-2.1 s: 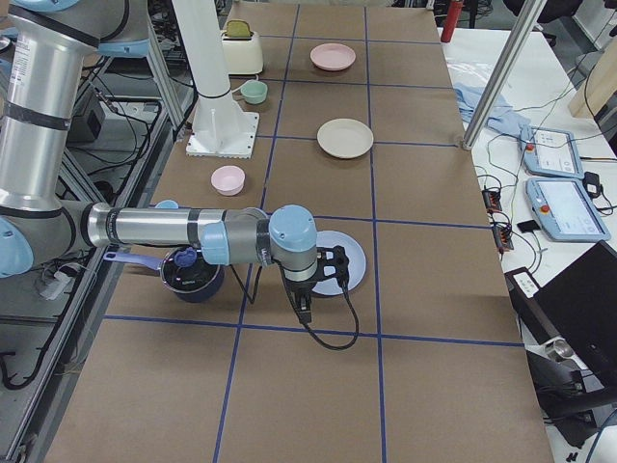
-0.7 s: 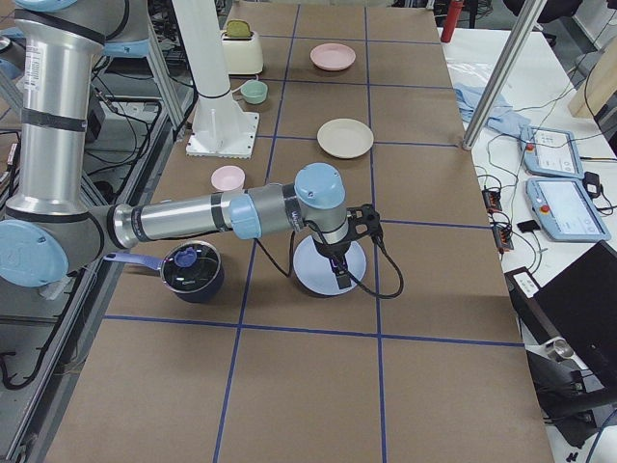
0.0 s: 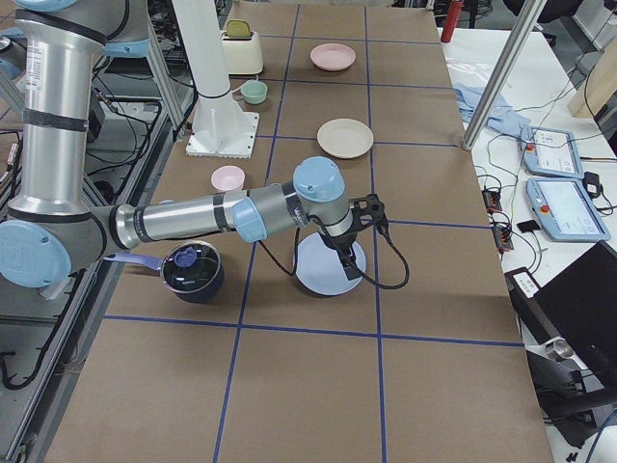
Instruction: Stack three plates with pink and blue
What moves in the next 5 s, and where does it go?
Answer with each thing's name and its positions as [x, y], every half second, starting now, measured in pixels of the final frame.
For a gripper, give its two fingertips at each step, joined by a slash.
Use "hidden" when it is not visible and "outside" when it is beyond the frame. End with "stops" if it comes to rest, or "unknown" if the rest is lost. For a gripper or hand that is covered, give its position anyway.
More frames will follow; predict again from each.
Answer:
pink plate: [333, 57] [333, 57] [333, 57] [332, 58] [331, 59] [335, 52] [340, 56] [347, 90] [348, 114] [344, 130] [344, 134]
robot's left gripper: outside/[357, 6] [349, 22]/[343, 28] [342, 41]/[338, 48] [339, 49]/[336, 54] [337, 53]/[337, 53] [339, 46]/[339, 46] [350, 39]/[349, 39] [353, 73]/[353, 73] [350, 109]/[350, 109] [344, 118]/[344, 118] [344, 116]/[344, 119]

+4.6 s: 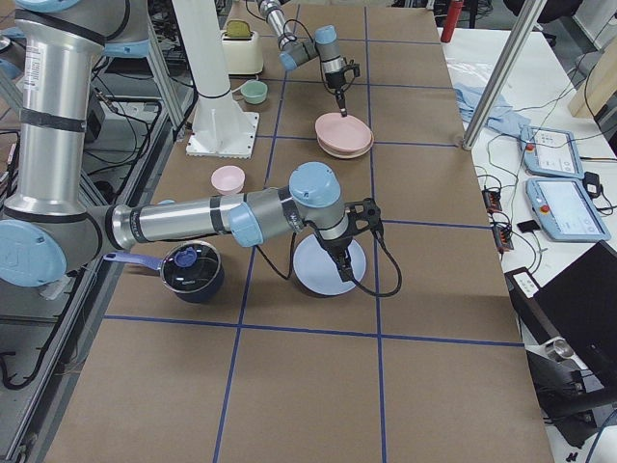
blue plate: [330, 262] [330, 262] [330, 262] [330, 262] [330, 262] [330, 262] [329, 258] [325, 242] [347, 177] [358, 134] [351, 128]
robot's left gripper: [344, 119]/[344, 119] [344, 114]/[344, 118] [350, 82]/[344, 89] [362, 48]/[352, 56] [365, 37]/[355, 46] stops
robot's right gripper: [341, 244]/[349, 275] [340, 244]/[348, 275] [334, 238]/[337, 268] [325, 254]/[324, 282] [320, 277]/[318, 297] [316, 283]/[315, 299] [315, 288]/[315, 296] [324, 270]/[324, 271] [349, 198]/[349, 199] [351, 145]/[351, 146] [342, 140]/[342, 141]

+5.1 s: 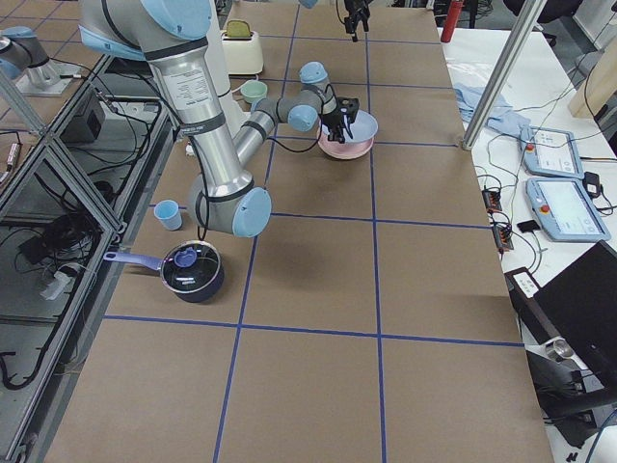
robot's left gripper: [365, 36]/[355, 45] [365, 36]/[355, 45] [365, 36]/[355, 45] [364, 33]/[354, 43] [363, 18]/[356, 29] outside/[357, 7] outside outside outside stops
robot's right gripper: [342, 143]/[342, 143] [339, 147]/[339, 149] [344, 138]/[340, 152] [362, 139]/[360, 158] [383, 162]/[387, 182] [374, 219]/[385, 245] [322, 283]/[330, 315] [298, 301]/[301, 335] [302, 301]/[306, 334] stops

